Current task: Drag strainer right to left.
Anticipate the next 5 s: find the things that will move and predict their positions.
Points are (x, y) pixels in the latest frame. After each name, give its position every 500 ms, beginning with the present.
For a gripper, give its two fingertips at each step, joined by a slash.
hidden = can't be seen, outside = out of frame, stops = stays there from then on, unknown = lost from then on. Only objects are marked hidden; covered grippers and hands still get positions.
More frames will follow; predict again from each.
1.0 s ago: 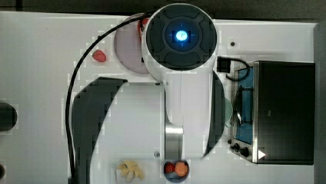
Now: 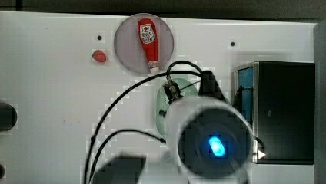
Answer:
green oval strainer: (178, 110) (178, 110) (178, 110) (175, 109) (167, 110) (147, 111) (122, 110) (108, 107) (93, 107) (78, 106) (67, 110)
gripper: (187, 128)/(172, 95) (170, 133)/(165, 110) (164, 126)/(161, 106) (160, 122)/(158, 101) (151, 126)/(150, 105) (133, 121)/(131, 100) (112, 122)/(110, 102) (95, 122)/(93, 102) (79, 119)/(80, 99) (64, 117)/(66, 97) (49, 124)/(50, 104)

